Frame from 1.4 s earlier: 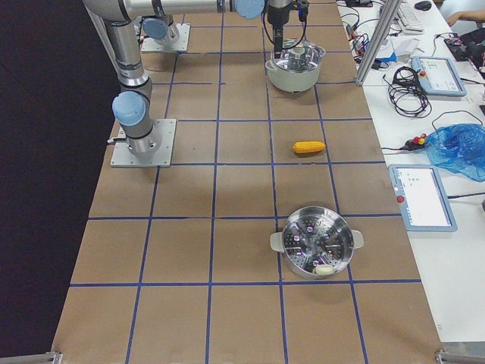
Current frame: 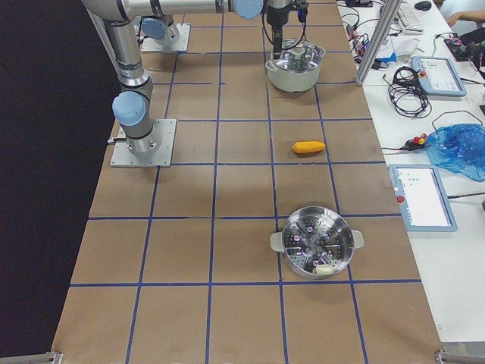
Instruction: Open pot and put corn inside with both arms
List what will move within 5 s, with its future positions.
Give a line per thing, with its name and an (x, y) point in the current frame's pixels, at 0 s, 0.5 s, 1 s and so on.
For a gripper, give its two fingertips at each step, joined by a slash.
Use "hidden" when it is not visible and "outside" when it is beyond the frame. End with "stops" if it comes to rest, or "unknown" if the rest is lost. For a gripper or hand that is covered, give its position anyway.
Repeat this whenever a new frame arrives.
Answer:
glass pot lid: (299, 55) (299, 55) (299, 55) (299, 55) (299, 55) (299, 54) (298, 51) (298, 36) (298, 21) (297, 7) (296, 10)
robot's left gripper: outside (291, 19)/(292, 31) (296, 31)/(297, 43) (297, 34)/(298, 46) (298, 38)/(298, 49) (299, 40)/(300, 51) (299, 40)/(300, 47) (297, 12)/(298, 18) outside outside/(300, 1) (298, 2)/(299, 7)

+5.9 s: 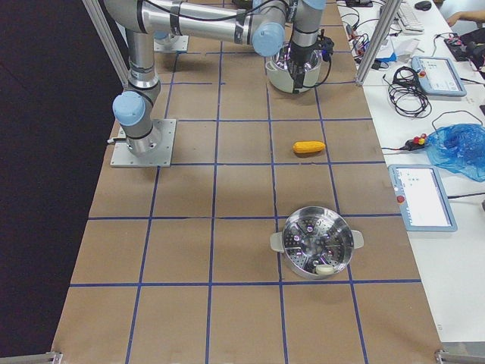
glass pot lid: (296, 12) (296, 15) (295, 20) (290, 28) (288, 34) stops
yellow corn cob: (309, 147) (309, 147) (309, 147) (309, 147) (309, 130) (306, 107) (302, 87) (298, 67) (297, 60) (298, 65) (298, 67)
robot's left gripper: (298, 2)/(300, 7) (298, 4)/(300, 9) (297, 9)/(298, 14) (291, 17)/(292, 22) (292, 23)/(293, 28) (290, 15)/(292, 24) outside outside outside outside outside
robot's right gripper: (295, 76)/(296, 93) (304, 116)/(305, 133) (316, 136)/(319, 153) (309, 138)/(312, 154) (308, 133)/(310, 140) (308, 77)/(310, 83) (303, 49)/(304, 54) (297, 54)/(298, 59) (295, 47)/(296, 58) (284, 45)/(284, 57) (273, 52)/(272, 64)

